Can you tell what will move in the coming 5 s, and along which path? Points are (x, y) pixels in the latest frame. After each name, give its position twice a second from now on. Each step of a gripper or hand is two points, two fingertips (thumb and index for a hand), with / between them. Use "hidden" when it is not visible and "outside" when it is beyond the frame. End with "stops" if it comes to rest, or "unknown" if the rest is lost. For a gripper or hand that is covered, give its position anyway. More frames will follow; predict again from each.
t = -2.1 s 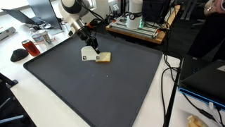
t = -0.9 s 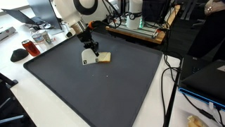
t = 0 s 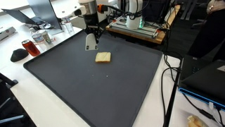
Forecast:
white scraper blade with markers: (91, 42) (97, 36) (98, 36) (104, 38) (105, 43) (105, 49) (105, 51) (105, 53) (105, 54) stops
human hand: (211, 6)/(208, 12) (212, 6)/(209, 13) (213, 6)/(210, 13) (212, 6)/(210, 13) (212, 6)/(210, 13) (212, 7)/(209, 13) (212, 7)/(210, 13) (212, 7)/(211, 13) (212, 7)/(213, 14) (212, 8)/(215, 16) (213, 8)/(217, 18)
gripper: (97, 43)/(97, 43) (99, 37)/(99, 37) (100, 37)/(100, 37) (102, 35)/(103, 35) (103, 41)/(103, 40) (102, 45)/(103, 45) (102, 47)/(102, 47) (102, 49)/(102, 48) stops

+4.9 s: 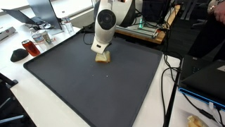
slice of bread: (103, 57) (103, 57) (103, 57) (103, 58) (103, 58) (104, 59) (104, 60) (105, 61) (106, 62) (107, 63) (107, 65)
white scraper blade with markers: (105, 55) (105, 55) (105, 55) (105, 55) (106, 56) (107, 57) (108, 58) (109, 59) (111, 61) (112, 63) (112, 64)
human hand: (213, 8)/(217, 18) (214, 8)/(218, 19) (213, 7)/(211, 13) stops
gripper: (101, 49)/(101, 49) (101, 49)/(101, 49) (100, 50)/(101, 49) (100, 50)/(101, 50) (101, 50)/(101, 50) (102, 51)/(102, 51) (102, 52)/(103, 52) (103, 53)/(104, 53) (105, 55)/(105, 54) (106, 56)/(106, 56) (105, 58)/(106, 58)

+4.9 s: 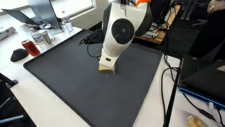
white scraper blade with markers: (112, 65) (110, 63) (109, 61) (110, 59) (112, 60) (116, 62) (125, 68) (127, 70) (129, 72) (130, 73) (123, 69)
gripper: (106, 58)/(106, 58) (104, 56)/(104, 56) (105, 56)/(105, 56) (107, 59)/(108, 59) (111, 60)/(112, 60) (113, 62)/(114, 62) (120, 66)/(121, 66) (122, 67)/(123, 67) (124, 68)/(124, 68) (125, 70)/(126, 69) (120, 68)/(121, 68)

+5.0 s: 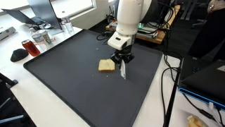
white scraper blade with markers: (123, 69) (120, 62) (119, 60) (117, 58) (114, 57) (105, 53) (96, 50) (94, 51) (91, 52) (90, 58) (93, 62)
gripper: (120, 68)/(121, 68) (119, 64)/(119, 64) (119, 62)/(120, 62) (118, 62)/(119, 62) (116, 61)/(116, 61) (109, 58)/(109, 58) (103, 56)/(103, 56) (102, 55)/(102, 55) (99, 55)/(99, 55) (98, 59)/(98, 59) (97, 62)/(98, 62)

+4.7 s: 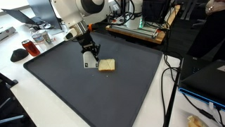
white scraper blade with markers: (90, 60) (94, 64) (99, 67) (103, 70) (102, 64) (102, 55) (104, 54) (105, 55) (104, 57) (104, 58) (103, 59)
gripper: (97, 61)/(98, 60) (98, 63)/(99, 63) (102, 66)/(103, 66) (105, 66)/(105, 66) (102, 59)/(102, 59) (101, 50)/(102, 50) (103, 47)/(103, 47) (103, 49)/(104, 49) (103, 50)/(104, 50) (101, 49)/(102, 49) (101, 51)/(102, 51)

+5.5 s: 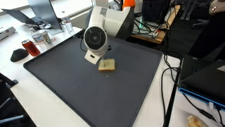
slice of bread: (107, 65) (107, 65) (107, 65) (107, 65) (107, 64) (107, 63) (107, 62) (106, 61) (106, 58) stops
white scraper blade with markers: (103, 59) (103, 59) (103, 59) (103, 59) (102, 58) (102, 56) (102, 54) (102, 51) (102, 48) stops
human hand: (214, 8)/(211, 14) (214, 8)/(211, 14) (213, 8)/(210, 13) (211, 8)/(209, 13) (211, 7)/(208, 13) (210, 6)/(208, 12) (209, 4)/(208, 8) (207, 2)/(207, 7) (205, 2)/(207, 8) (206, 5)/(208, 12) (206, 7)/(208, 15)
gripper: (101, 52)/(102, 51) (101, 52)/(102, 51) (102, 51)/(102, 51) (101, 52)/(101, 52) (101, 51)/(102, 51) (101, 50)/(102, 50) (101, 48)/(102, 48) (101, 45)/(101, 45) (101, 41)/(101, 41) stops

